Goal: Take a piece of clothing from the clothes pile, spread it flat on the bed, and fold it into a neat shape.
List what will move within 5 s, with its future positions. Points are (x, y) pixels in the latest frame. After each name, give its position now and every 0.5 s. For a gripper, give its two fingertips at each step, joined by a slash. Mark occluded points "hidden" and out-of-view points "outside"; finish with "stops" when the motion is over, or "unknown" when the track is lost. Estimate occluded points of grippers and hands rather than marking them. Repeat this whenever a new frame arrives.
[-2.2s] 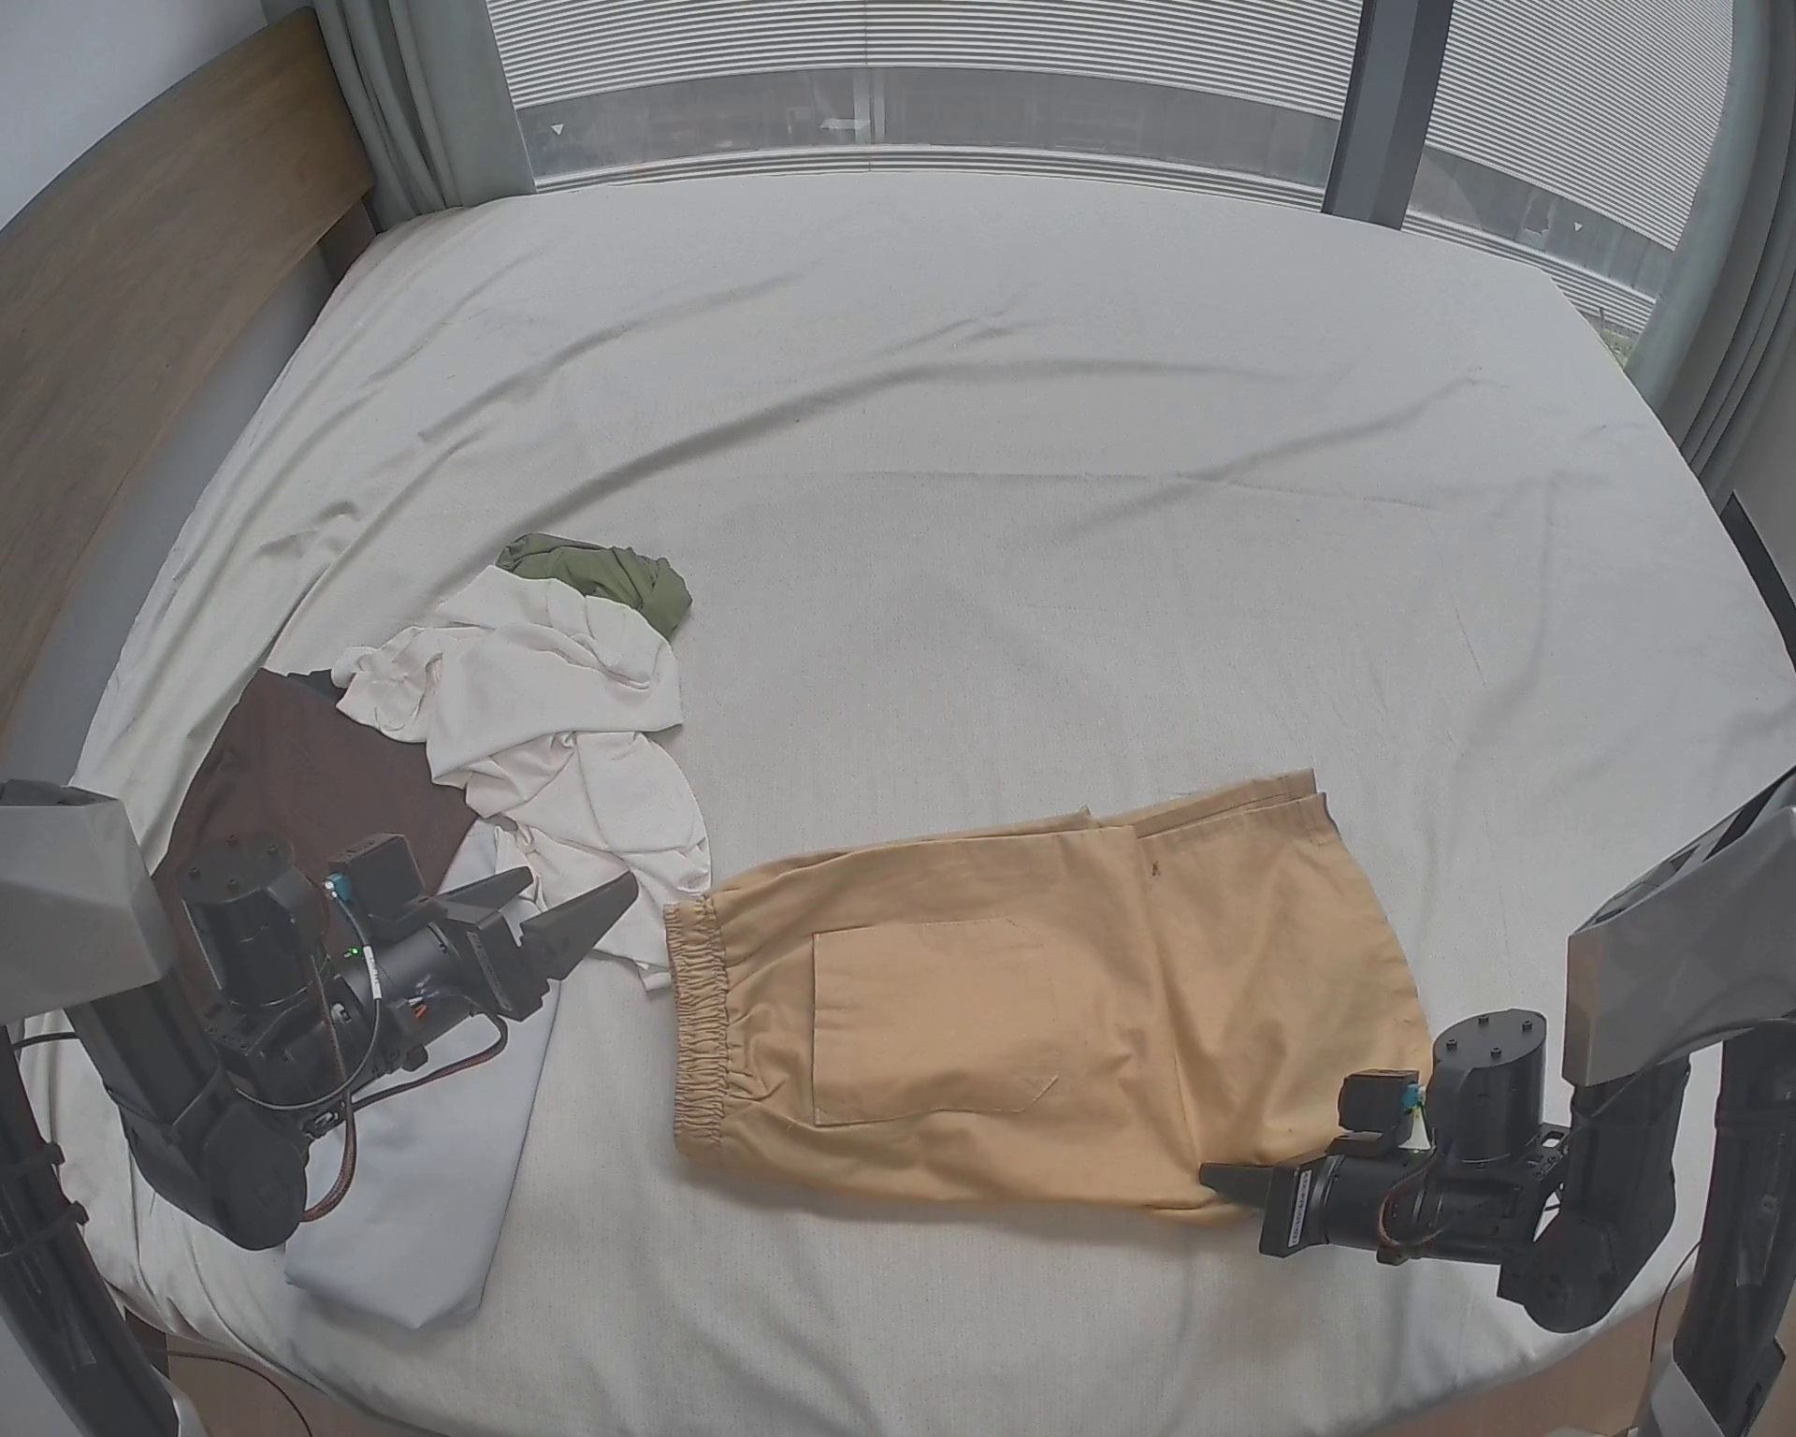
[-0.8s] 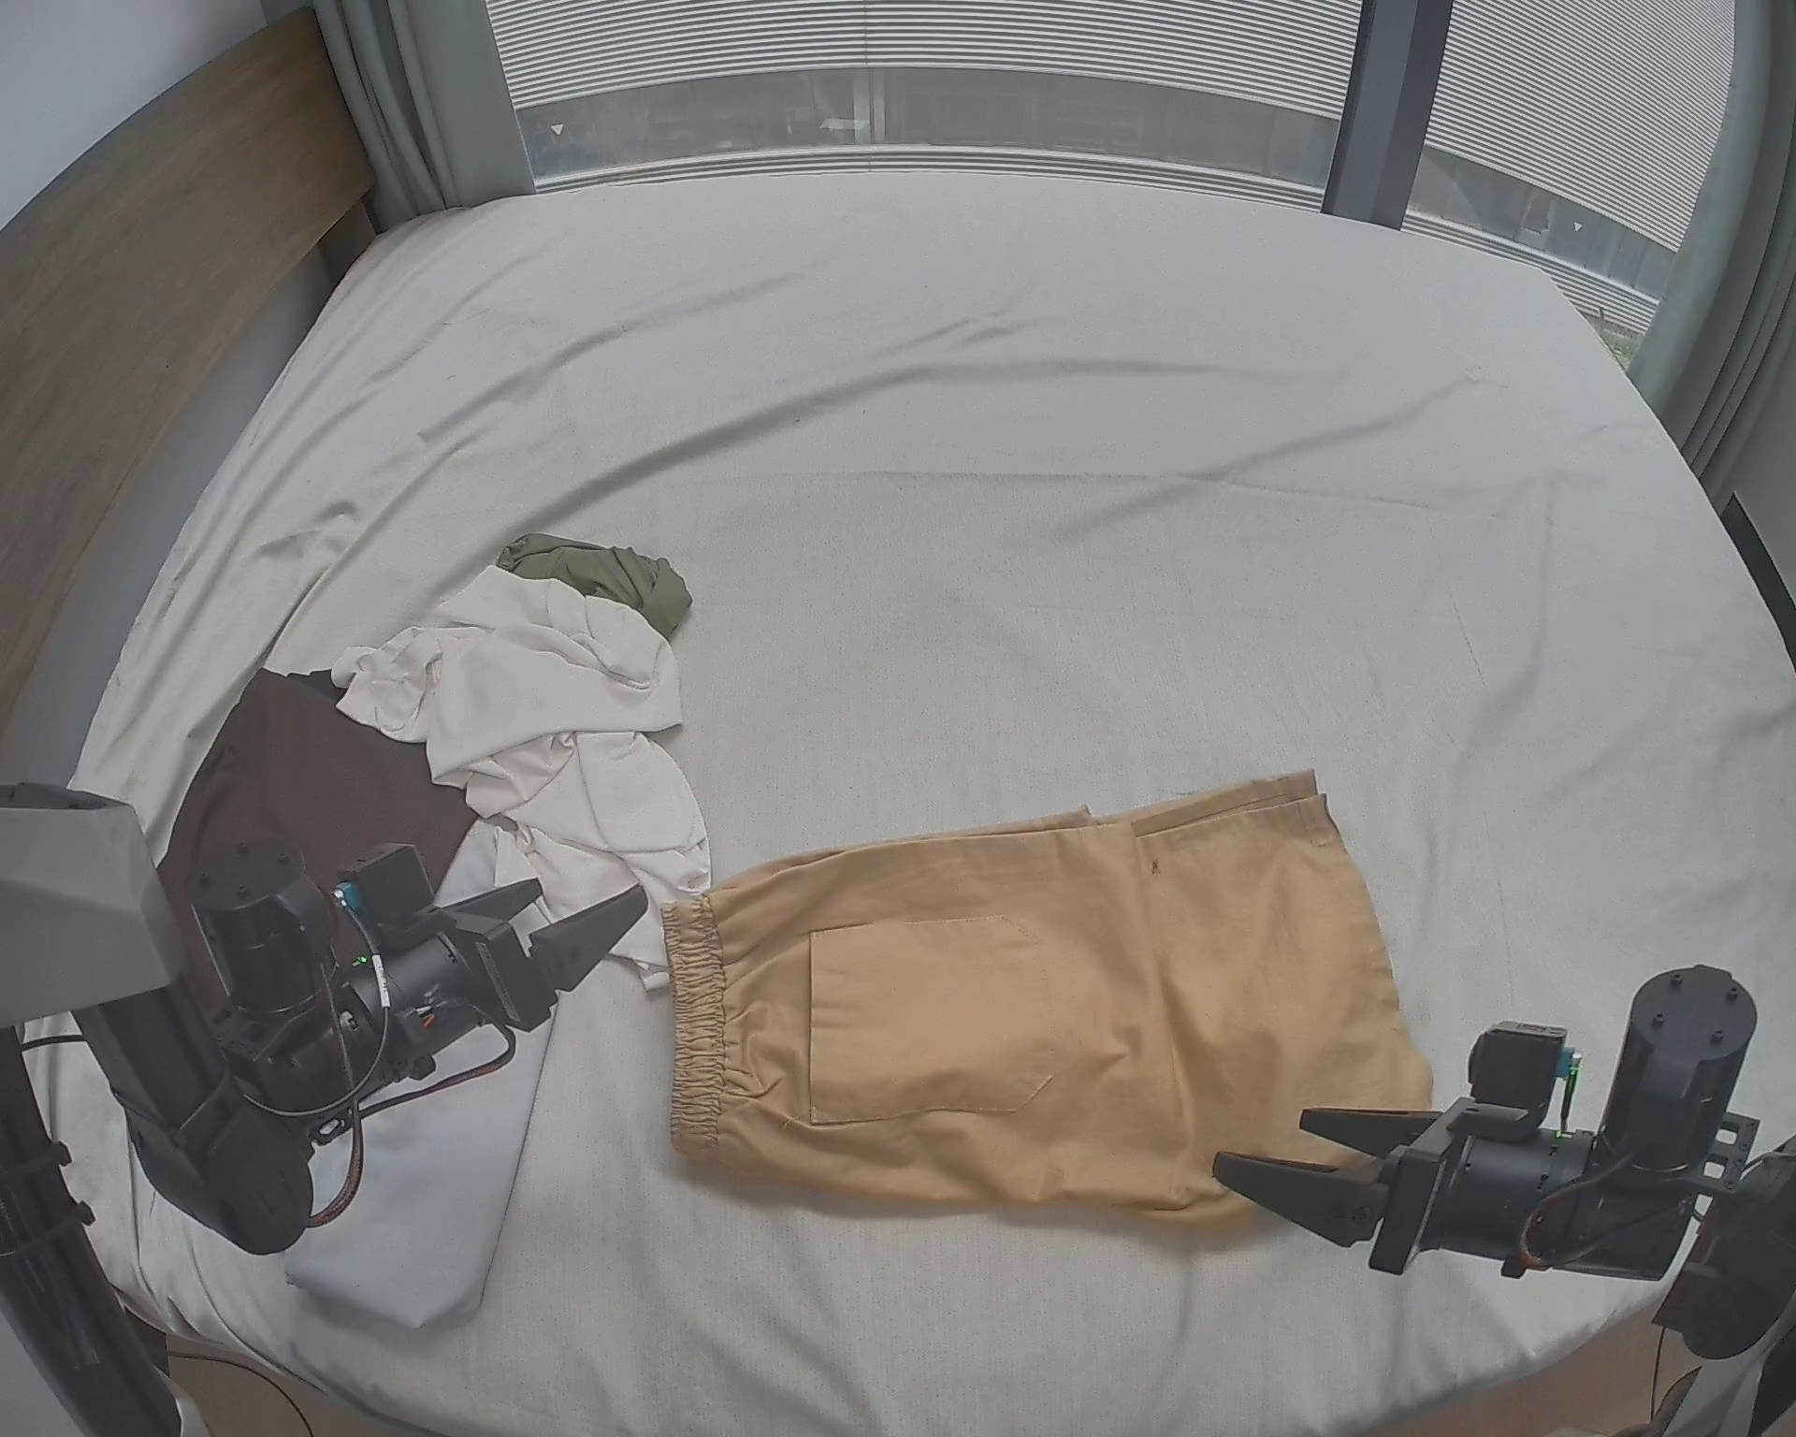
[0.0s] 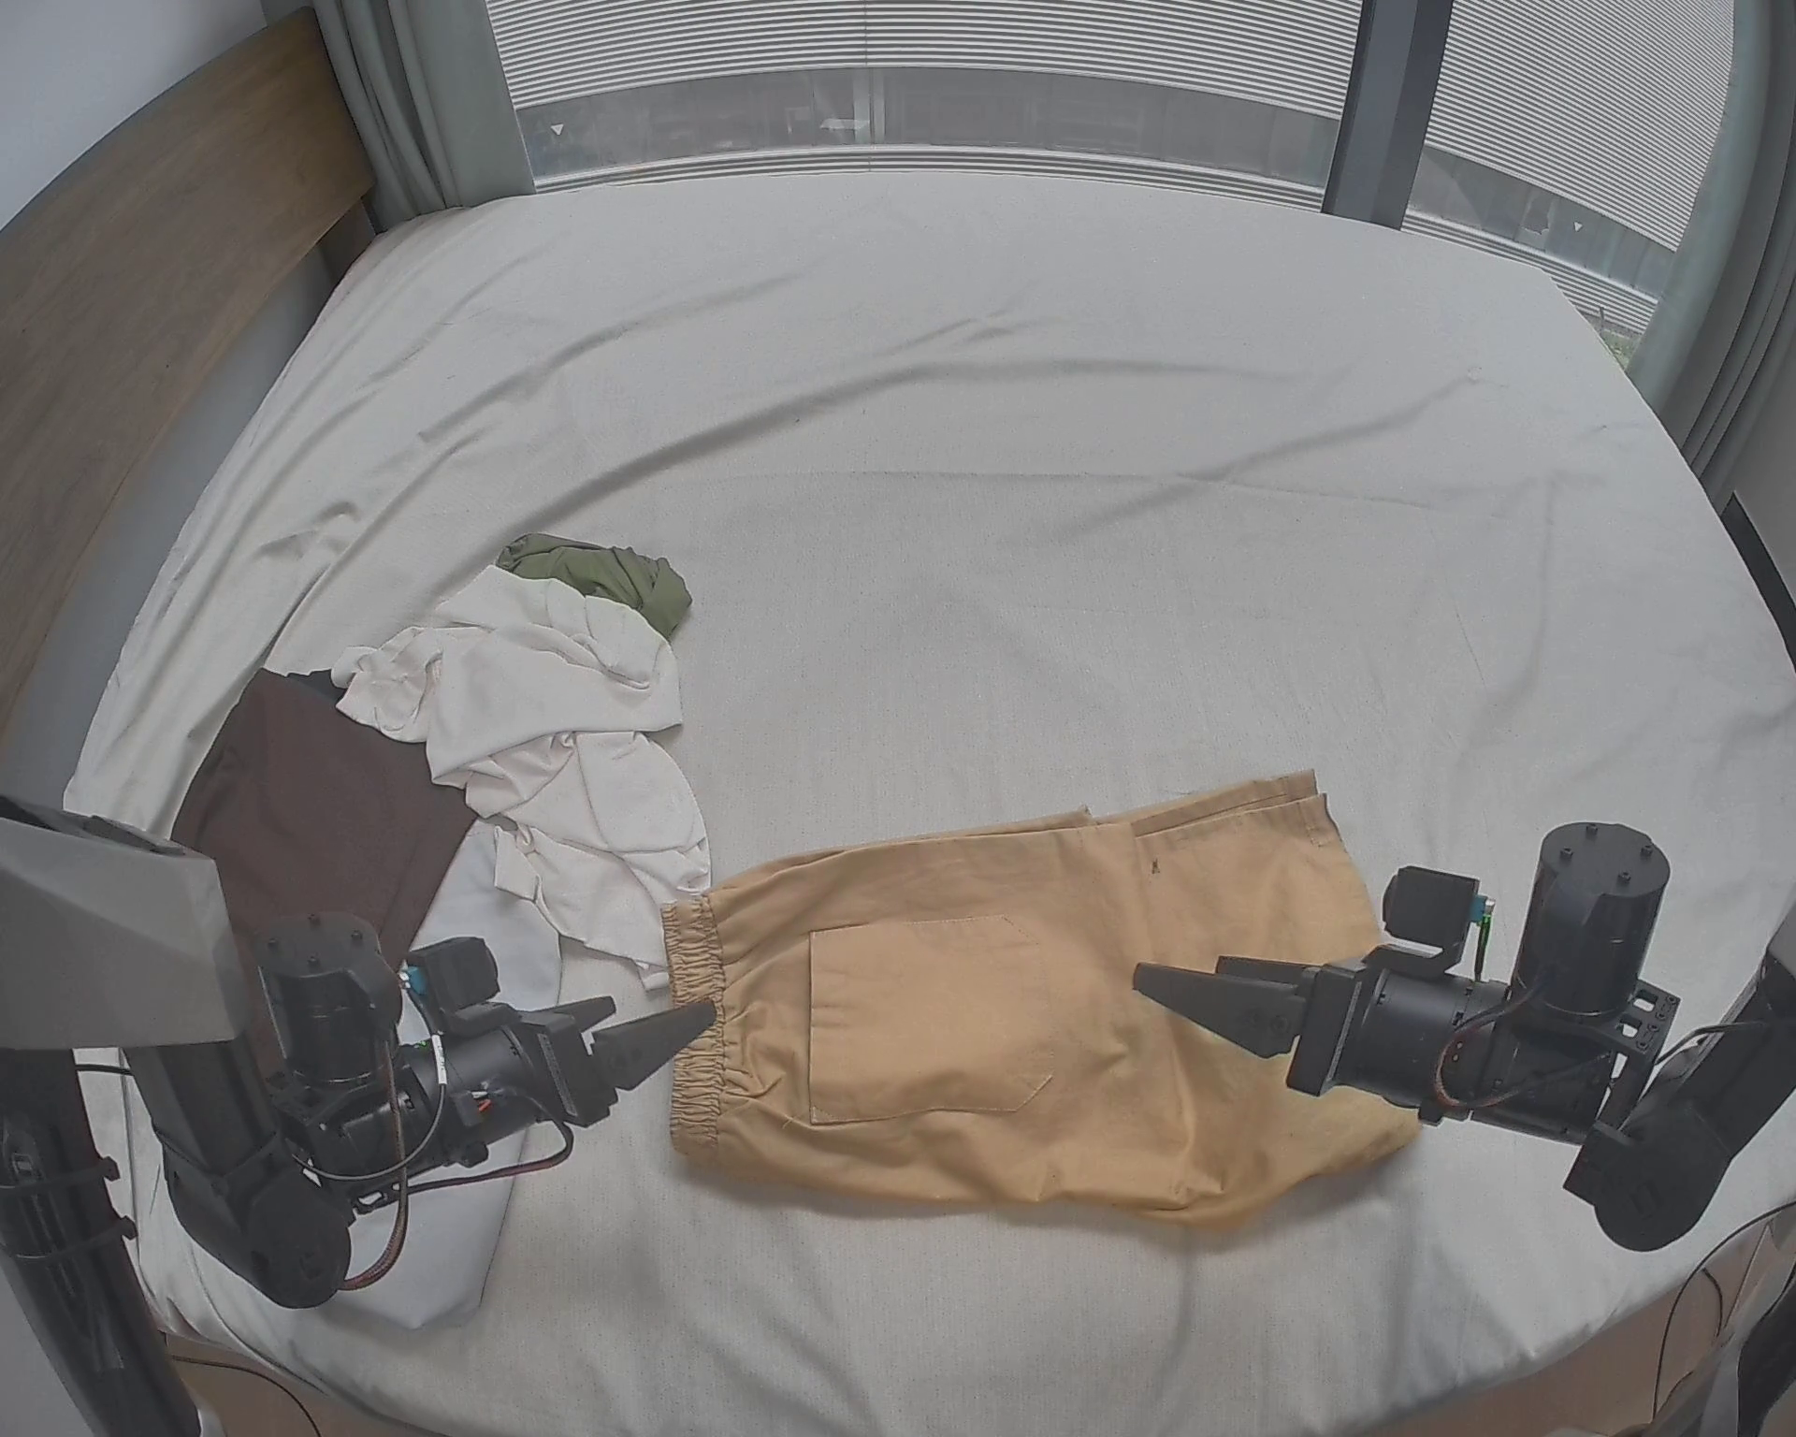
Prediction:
tan shorts: (1055, 1010) (1055, 1010) (1055, 1010) (1055, 1010) (1050, 1009) (1011, 1011) (971, 1015) (962, 1017) (965, 1019) (1002, 1016) (1054, 1012)
robot's left gripper: (616, 1009)/(711, 1014) (672, 1063)/(764, 1053) (704, 1089)/(790, 1061) (733, 1077)/(811, 1033) (749, 1050)/(759, 1045) (670, 1037)/(680, 1031) (613, 1033)/(622, 1027) (593, 1044)/(603, 1038) (667, 1042)/(677, 1038) (764, 999)/(775, 997) (894, 985)/(906, 984)
robot's right gripper: (1150, 961)/(1229, 953) (1171, 950)/(1248, 948) (1169, 951)/(1246, 948) (1164, 960)/(1241, 956) (1163, 968)/(1240, 963) (1165, 971)/(1242, 966) (1165, 971)/(1242, 966) (1162, 973)/(1240, 968) (1148, 984)/(1227, 976) (1144, 986)/(1222, 976) (1166, 923)/(1235, 909)

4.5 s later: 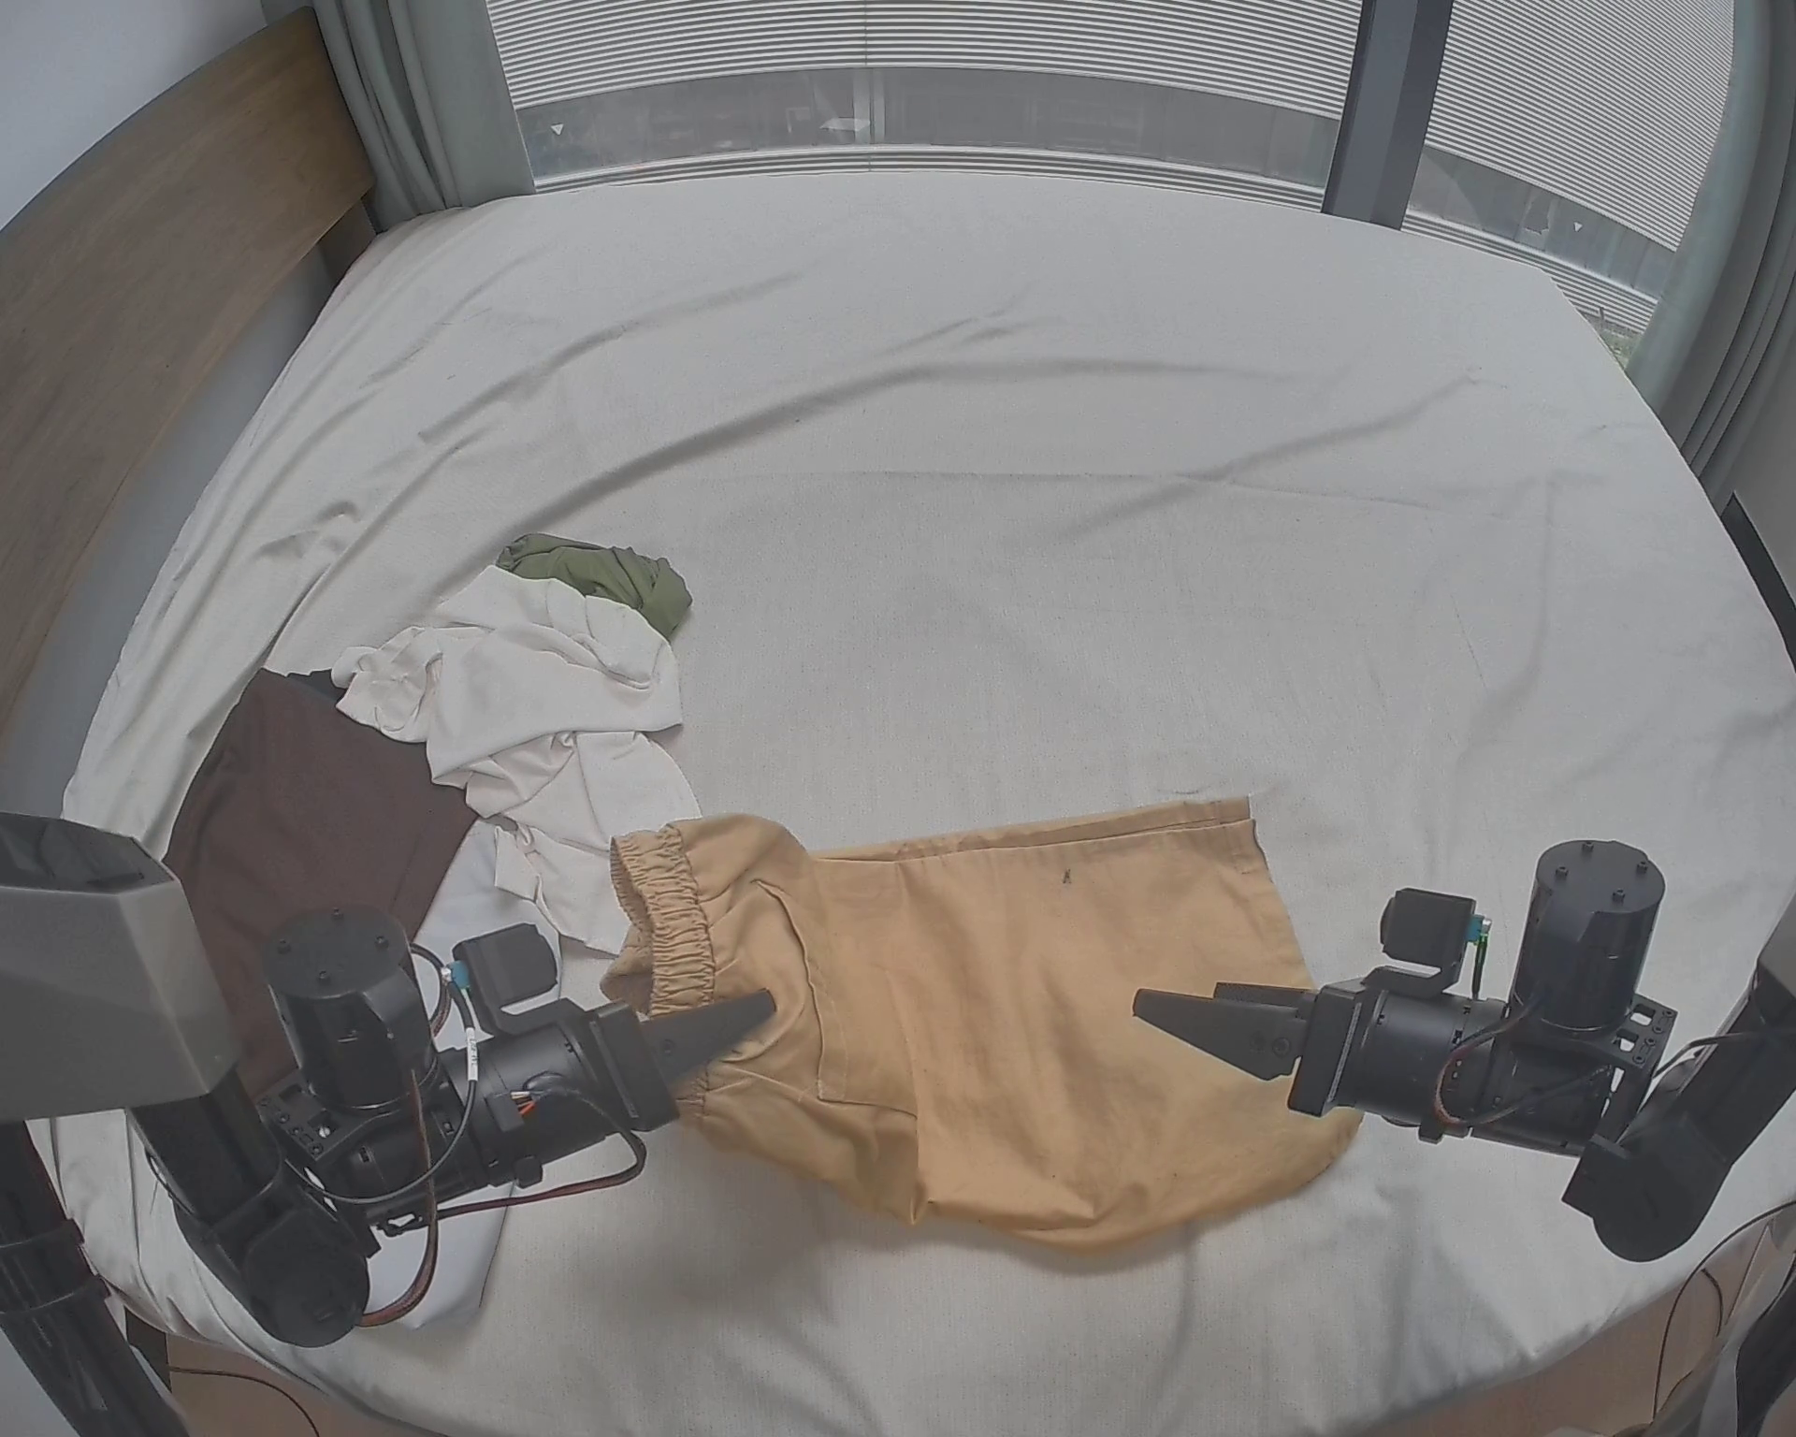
tan shorts: (1002, 1016) (1054, 1012) (1094, 1009) (1115, 1008) (1125, 1012) stops
robot's left gripper: (764, 999)/(775, 997) (894, 985)/(906, 984) (997, 972)/(1009, 969) (1093, 980)/(1107, 976) (1151, 973)/(1169, 968) (1087, 998)/(1202, 972) (936, 997)/(1047, 976) (804, 962)/(913, 958) (795, 968)/(904, 964) (801, 983)/(910, 979) (805, 995)/(914, 993)
robot's right gripper: (1144, 986)/(1222, 976) (1166, 923)/(1235, 909) (1212, 833)/(1261, 825) (1231, 805)/(1274, 800) (1234, 800)/(1277, 795) (1235, 804)/(1279, 800) (1229, 849)/(1281, 847) (1196, 988)/(1266, 973) (1214, 1100)/(1293, 1079) (1252, 1071)/(1330, 1061) (1273, 1063)/(1352, 1058)

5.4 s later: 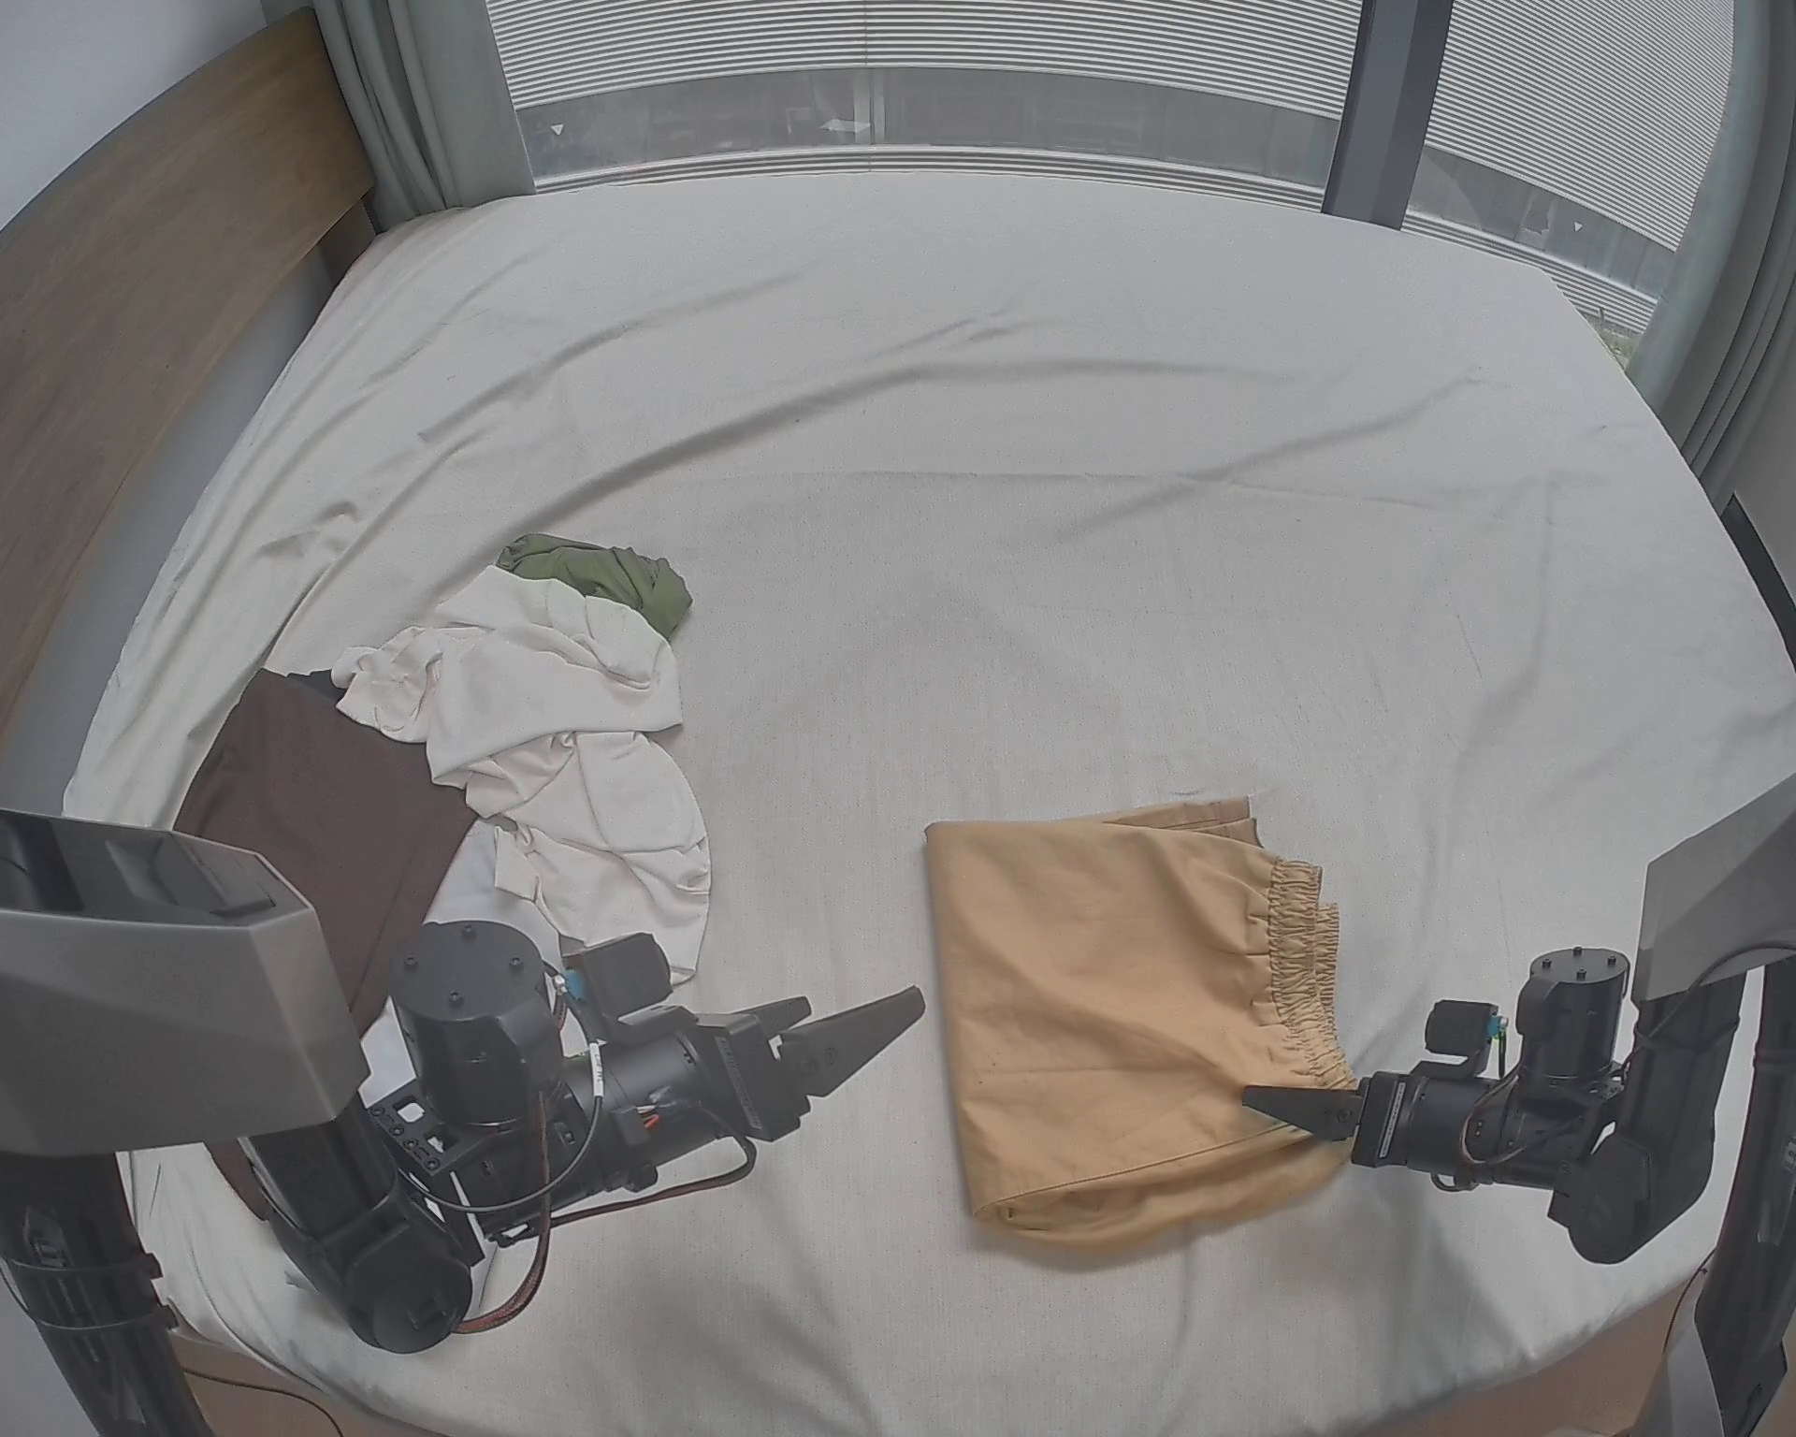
tan shorts: (1131, 1022) (1129, 1022) (1128, 1022) (1121, 1026) (1089, 957) (1051, 869) (1019, 778) (992, 685) (965, 592) (944, 563) (942, 617)
robot's left gripper: (806, 1002)/(915, 1000) (806, 1007)/(916, 1006) (805, 1008)/(915, 1007) (772, 982)/(884, 988) (698, 916)/(813, 937) (694, 898)/(807, 914) (684, 894)/(795, 904) (670, 889)/(780, 897) (661, 885)/(769, 892) stops
robot's right gripper: (1248, 1088)/(1313, 1091) (1225, 1072)/(1284, 1083) (1246, 1078)/(1257, 1079) (1211, 1067)/(1221, 1064) (1164, 952)/(1173, 948) (1131, 794)/(1138, 794) (1083, 642)/(1093, 648) (1055, 557)/(1066, 565) (1011, 487)/(1023, 497) (982, 456)/(993, 465) (991, 528)/(1002, 536)

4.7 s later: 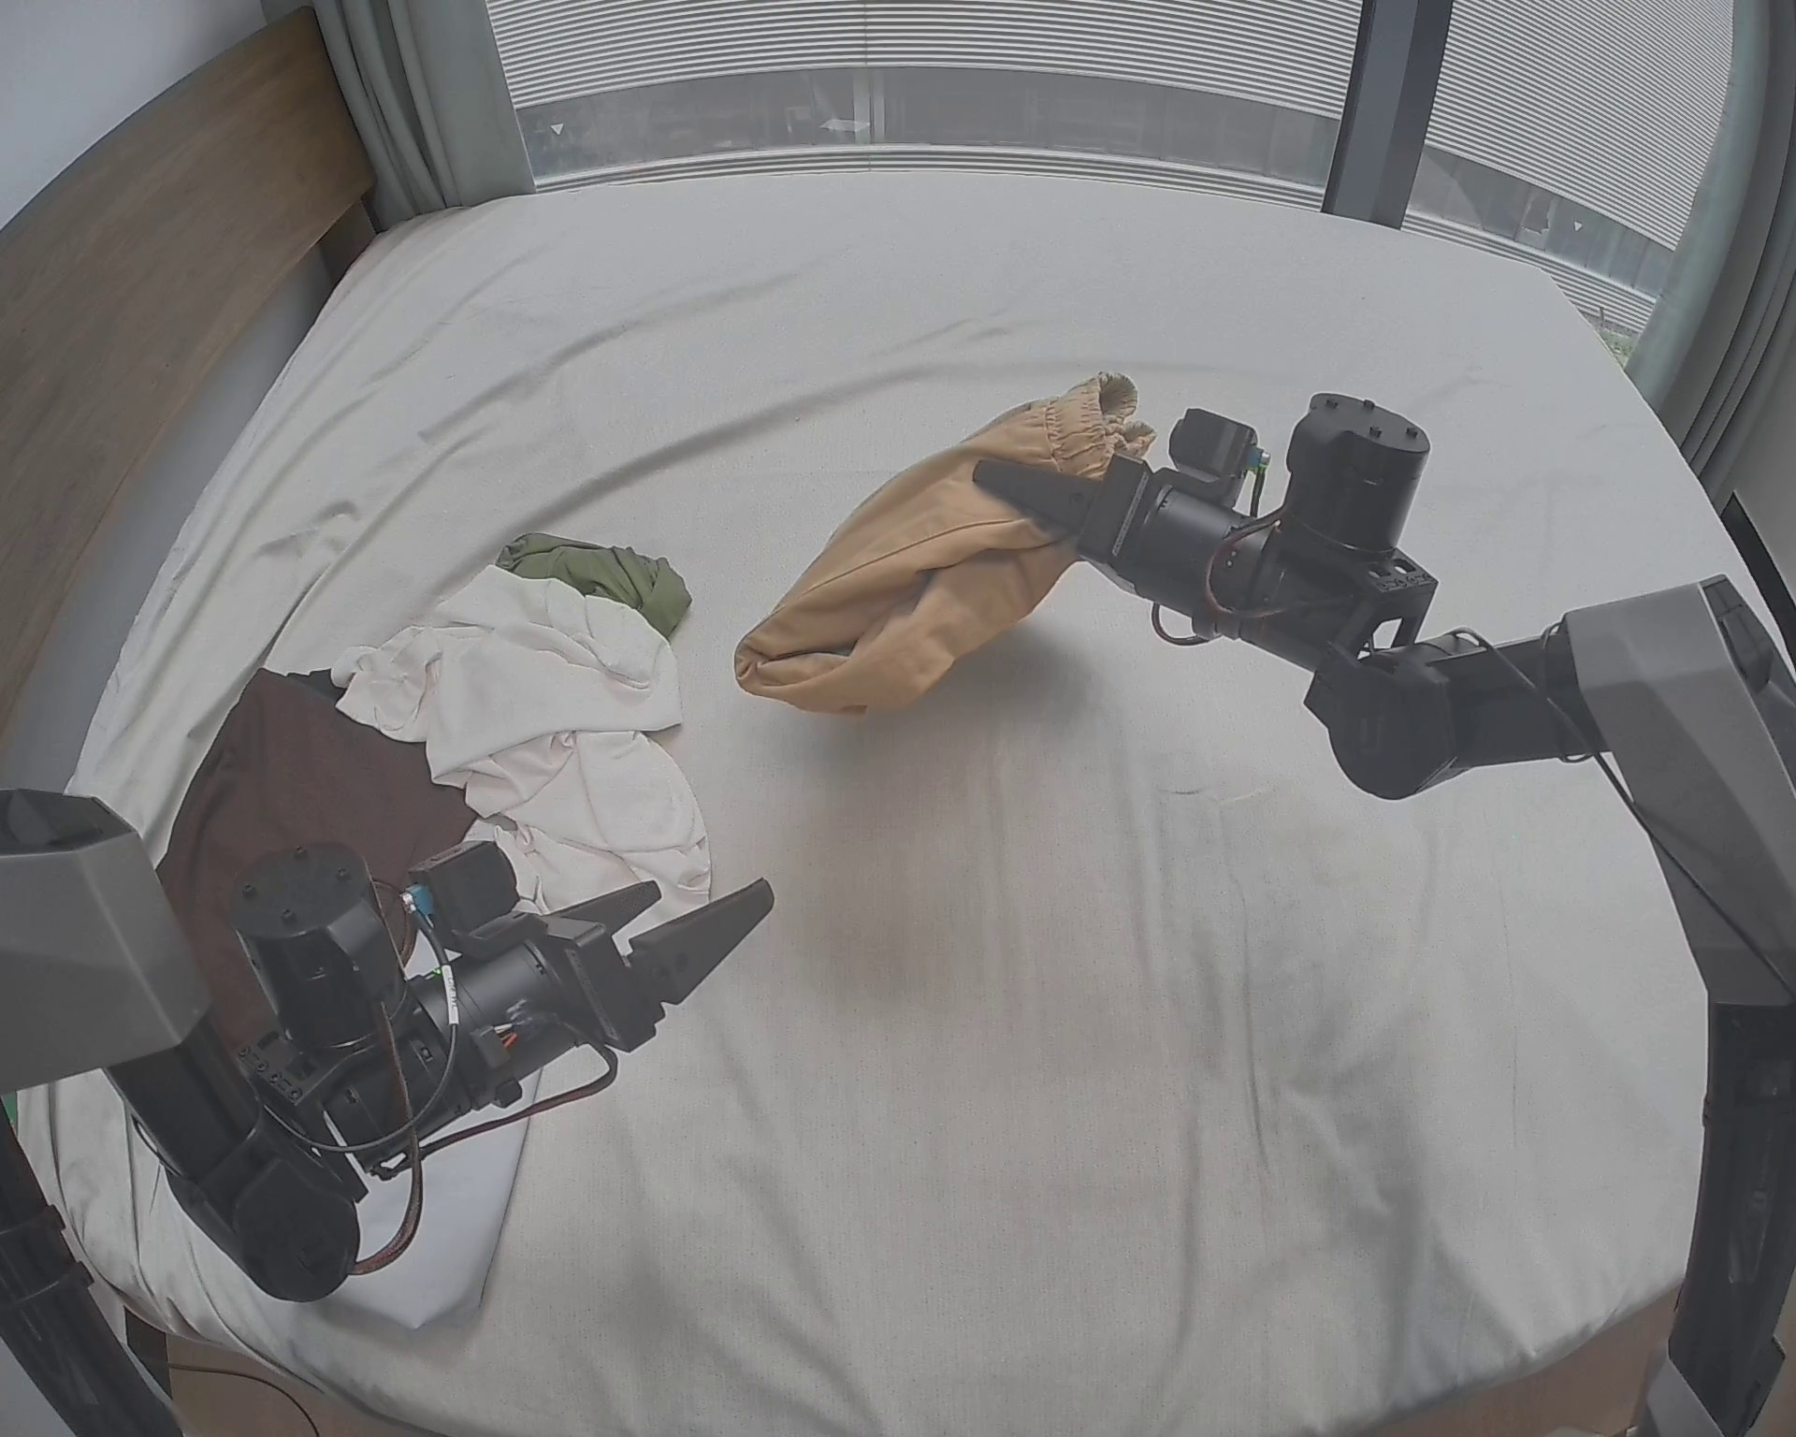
tan shorts: (937, 553) (946, 660) (958, 692) (970, 724) stops
robot's left gripper: (655, 887)/(763, 892) (652, 885)/(759, 890) (650, 881)/(757, 885) (651, 878)/(757, 882) (648, 872)/(755, 875) (599, 825)/(697, 828) (423, 864)/(533, 921) (228, 1005)/(346, 1066) (135, 1206)/(261, 1280) (80, 1200)/(206, 1265) (77, 1200)/(202, 1271)
robot's right gripper: (986, 468)/(997, 477) (995, 608)/(1008, 615) (1041, 724)/(1054, 728) (1035, 748)/(1093, 766) (1101, 788)/(1178, 800) (1226, 768)/(1296, 766) (1543, 891)/(1565, 829) (1692, 1169)/(1724, 1041) (1716, 1163)/(1794, 1106) (1693, 1206)/(1789, 1116) (1730, 1163)/outside

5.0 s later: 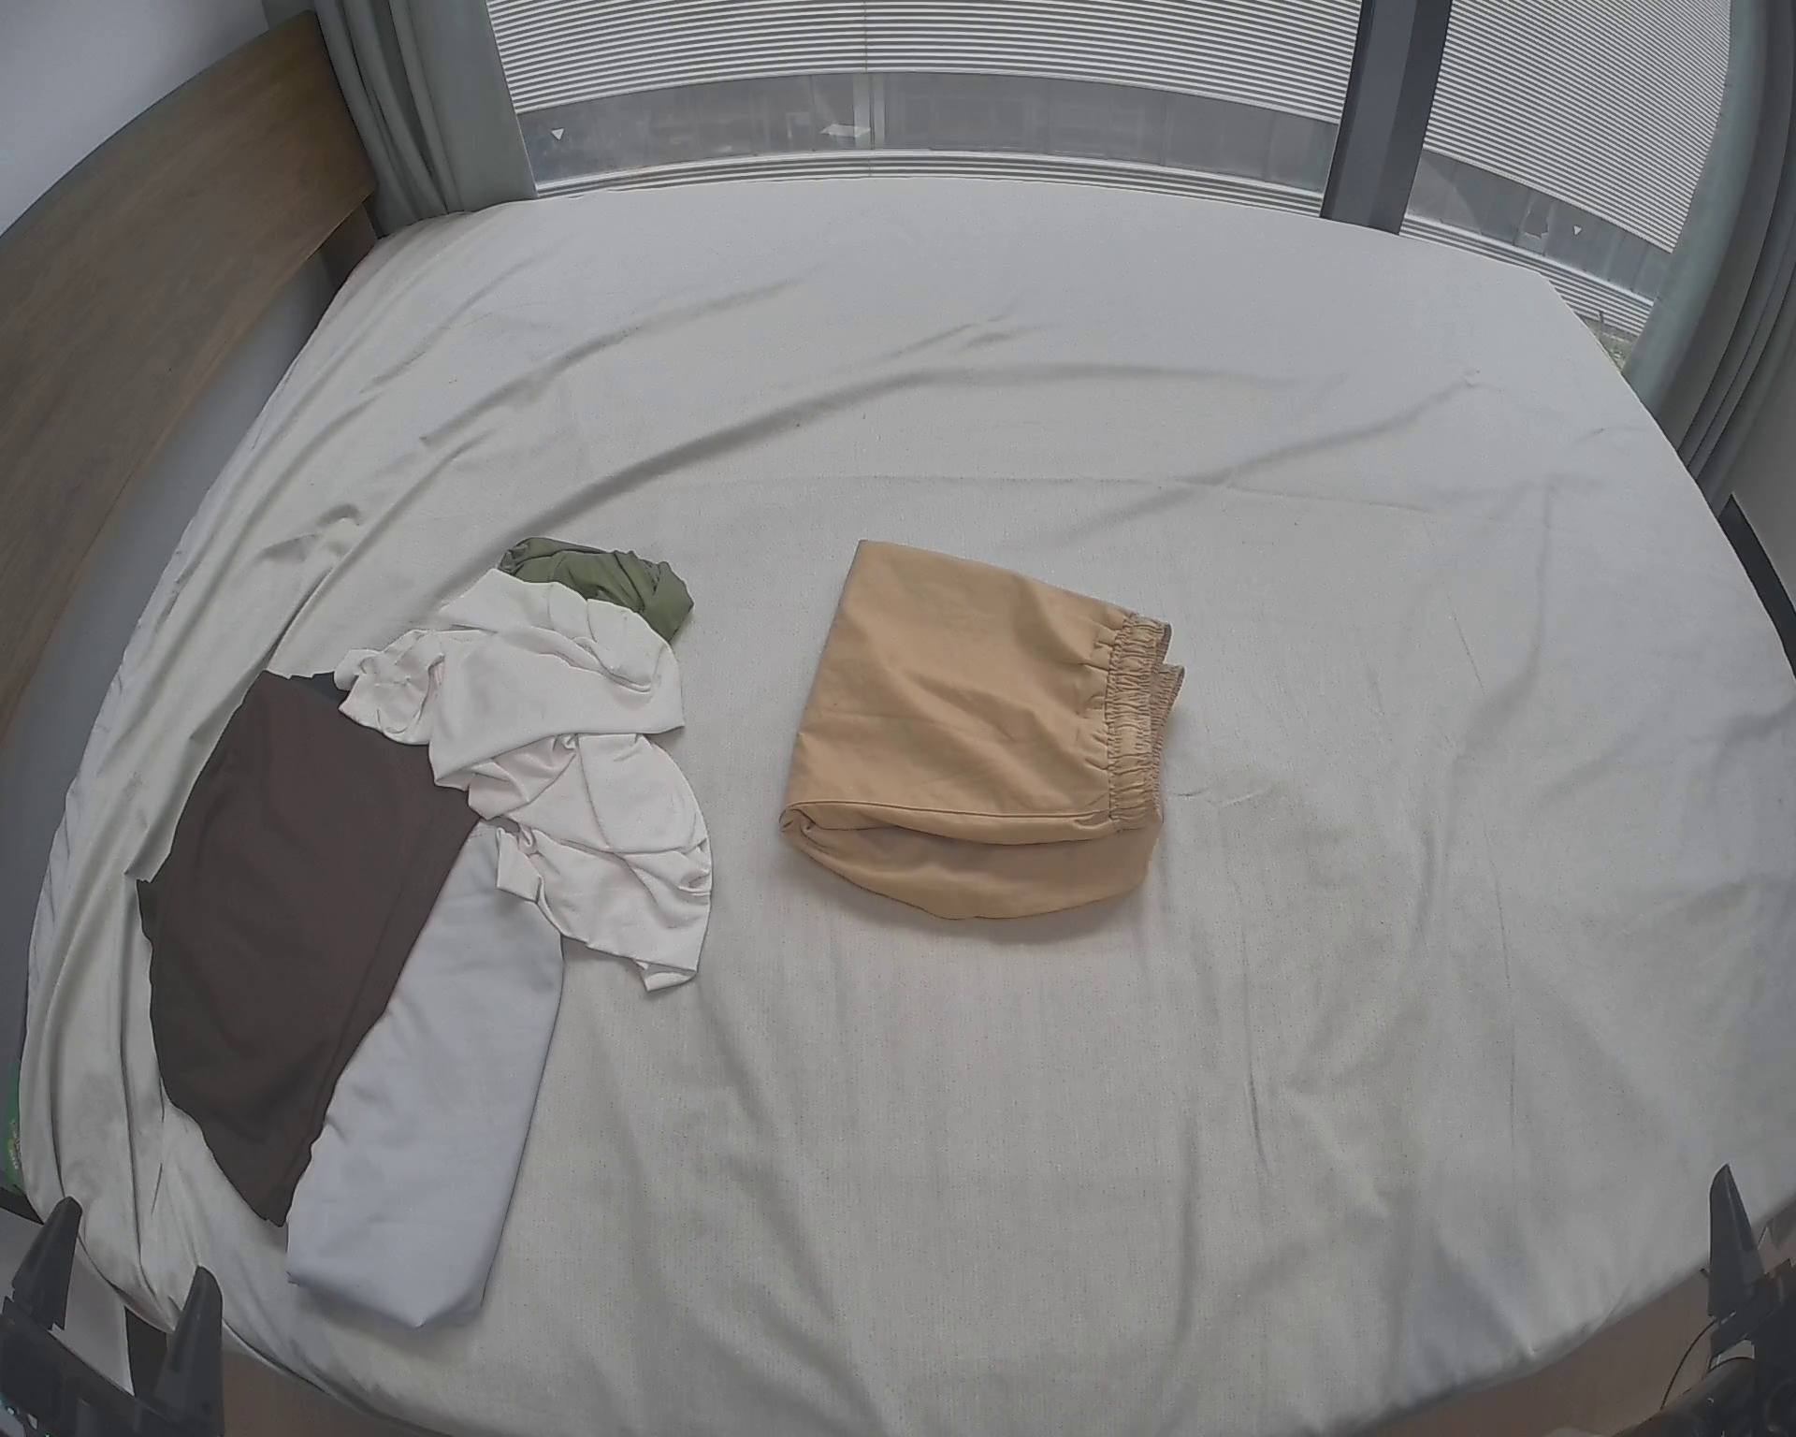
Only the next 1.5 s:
robot's right gripper: (1730, 1163)/outside (1709, 1186)/outside (1703, 1189)/(1794, 1121) (1691, 1201)/(1786, 1133)

